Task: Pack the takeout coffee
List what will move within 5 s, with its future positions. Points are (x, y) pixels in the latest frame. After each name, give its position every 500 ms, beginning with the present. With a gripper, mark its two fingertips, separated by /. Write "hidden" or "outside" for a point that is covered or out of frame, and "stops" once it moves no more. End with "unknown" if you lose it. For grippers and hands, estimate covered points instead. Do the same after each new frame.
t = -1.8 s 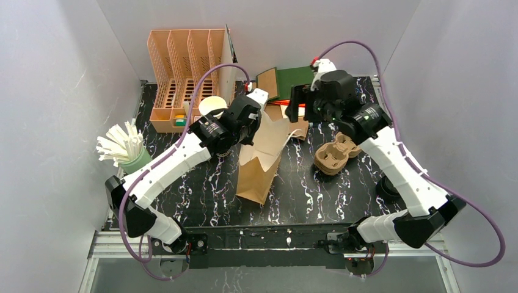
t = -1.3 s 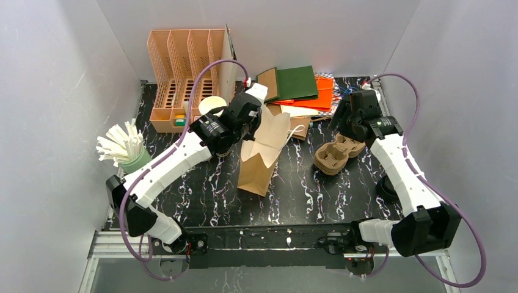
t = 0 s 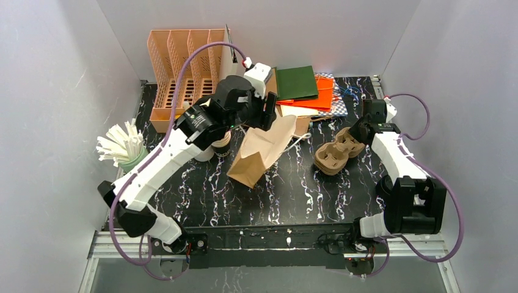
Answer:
brown paper bag with white handles: (261, 150) (246, 147) (244, 148) (244, 148) (245, 147) (264, 146) (273, 143) stops
single brown pulp cup carrier: (338, 150) (338, 150) (329, 155) (329, 155) (329, 155) (329, 155) (327, 155) (319, 160) (321, 162) stops
stack of brown pulp cup carriers: (338, 153) (338, 153) (329, 158) (329, 158) (329, 158) (329, 158) (327, 159) (319, 164) (321, 164) (321, 164) (324, 162)
robot's left gripper: (260, 109)/(275, 115) (261, 110)/(276, 117) (256, 106)/(275, 116) (249, 109)/(272, 125) (268, 118)/(269, 119) (285, 106)/(286, 107) (286, 103)/(300, 111) (283, 104)/(297, 113) (263, 138)/(277, 148) (246, 140)/(262, 150) (243, 140)/(259, 150)
robot's right gripper: (354, 134)/(354, 134) (351, 146)/(351, 146) (339, 149)/(339, 149) (325, 143)/(341, 151) (323, 144)/(343, 151) (318, 144)/(339, 148) (318, 148)/(339, 153) (312, 147)/(328, 154) (314, 150)/(333, 153) (317, 157)/(330, 159) (324, 153)/(336, 161)

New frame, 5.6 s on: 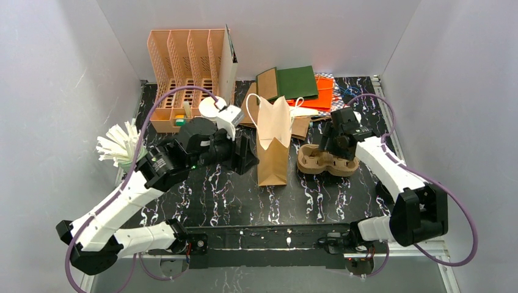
brown paper bag with white handles: (274, 142) (274, 142) (274, 142) (274, 142) (274, 142) (274, 142) (272, 143) (268, 144) (263, 145) (263, 148) (263, 151)
single brown pulp cup carrier: (328, 159) (328, 159) (328, 158) (329, 156) (333, 135) (332, 103) (317, 84) (295, 92) (274, 101) (268, 113) (269, 125)
robot's left gripper: (244, 152)/(259, 160) (248, 177)/(261, 182) (244, 183)/(258, 186) (247, 183)/(262, 186) (244, 169)/(261, 174) (245, 152)/(263, 158) (245, 131)/(266, 135) (247, 127)/(262, 129) (251, 121)/(253, 122) (252, 122)/(253, 123) (252, 128)/(253, 129)
robot's right gripper: (323, 150)/(342, 156) (323, 154)/(339, 158) (324, 154)/(334, 157) (326, 151)/(336, 155) (336, 132)/(347, 135) (345, 95)/(355, 97) (311, 77)/(317, 73) (285, 86)/(286, 83) (277, 94)/(278, 91) (271, 106)/(273, 104) (273, 120)/(276, 120)

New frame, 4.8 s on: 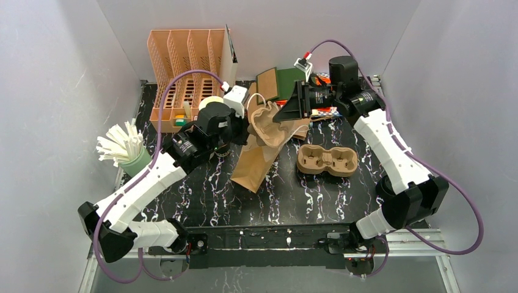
brown paper bag with white handles: (263, 151) (262, 151) (266, 149) (270, 144) stops
single brown pulp cup carrier: (270, 124) (269, 128) (267, 126) (269, 127) (269, 129) (269, 127) (270, 127) (270, 130) (270, 135) (270, 139) (270, 143)
robot's left gripper: (251, 127)/(252, 127) (249, 129)/(251, 129) (244, 129)/(245, 129) (234, 130)/(247, 134) (229, 134)/(245, 139) (229, 133)/(238, 137) (229, 135)/(239, 140) (229, 135)/(239, 141) (234, 129)/(249, 137) (244, 120)/(259, 127) (256, 122)/(257, 123)
robot's right gripper: (273, 117)/(275, 117) (272, 125)/(276, 125) (272, 119)/(277, 119) (274, 123)/(280, 122) (274, 124)/(280, 122) (275, 121)/(283, 120) (275, 121)/(282, 120) (277, 118)/(285, 117) (276, 127)/(282, 125) (273, 129)/(280, 126) (272, 133)/(279, 130)

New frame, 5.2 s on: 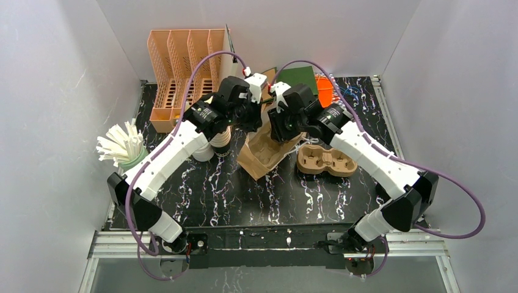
brown paper bag with white handles: (269, 144) (272, 151) (265, 164) (263, 164) (263, 168) (263, 171) (259, 170) stops
single brown pulp cup carrier: (270, 145) (272, 150) (265, 160) (265, 164) (264, 170) (265, 175) (262, 176) hidden hidden hidden hidden
robot's left gripper: (261, 123)/(262, 124) (265, 131)/(266, 131) (250, 126)/(254, 127) (245, 124)/(246, 124) (241, 122)/(243, 122) (237, 117)/(238, 117) (236, 113)/(237, 113) (235, 113)/(236, 113) (235, 113)/(236, 113) (233, 116)/(234, 117) (231, 117)/(232, 118)
robot's right gripper: (272, 136)/(279, 132) (277, 143)/(283, 139) (266, 155)/(272, 150) (263, 159)/(269, 155) (264, 167)/(270, 161) (266, 173)/(272, 167) (267, 178)/(267, 178) (267, 180)/(267, 180) (270, 187)/(270, 187) stops

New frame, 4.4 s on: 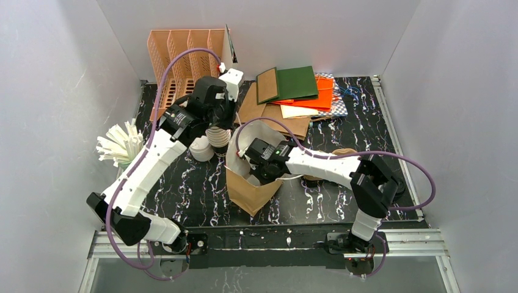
brown paper bag with white handles: (256, 168) (256, 168) (256, 166) (255, 162) (255, 160) (255, 160) (255, 160) (258, 159) (276, 147) (295, 136) (298, 134)
single brown pulp cup carrier: hidden hidden hidden hidden (263, 167) (263, 167) (263, 167) (265, 165) (279, 154) (291, 143) (295, 142)
robot's left gripper: (233, 116)/(235, 117) (231, 117)/(232, 118) (232, 116)/(233, 117) (236, 117)/(237, 118) (237, 119)/(239, 120) (224, 123)/(242, 129) (215, 128)/(234, 134) (192, 120)/(211, 123) (191, 111)/(208, 112) (186, 105)/(202, 104) (190, 104)/(205, 104)
robot's right gripper: (269, 189)/(269, 189) (267, 188)/(267, 188) (258, 189)/(272, 175) (250, 170)/(267, 154) (254, 146)/(275, 130) (267, 110)/(289, 102) (277, 114)/(292, 111) (282, 122)/(285, 121) (301, 109)/(301, 109) (327, 99)/(327, 99) (335, 98)/(335, 98)

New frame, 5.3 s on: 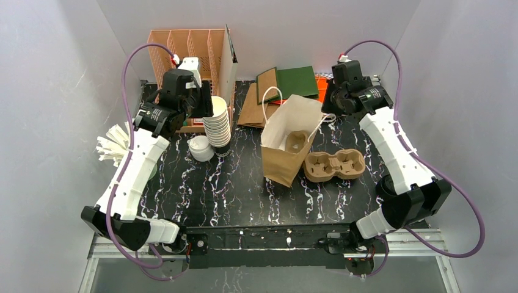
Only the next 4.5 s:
robot's left gripper: (196, 106)/(211, 105) (191, 107)/(205, 107) (196, 107)/(205, 107) (191, 106)/(198, 105) (176, 118)/(182, 115) (184, 118)/(191, 113) (189, 115)/(195, 110) (195, 114)/(200, 109) stops
robot's right gripper: (324, 108)/(326, 108) (322, 91)/(344, 96) (308, 74)/(324, 73) (239, 105)/(245, 99) (207, 122)/(212, 115) (204, 118)/(207, 111) (206, 116)/(206, 116) (205, 114)/(205, 114) (205, 114)/(205, 114) (201, 103)/(201, 103)

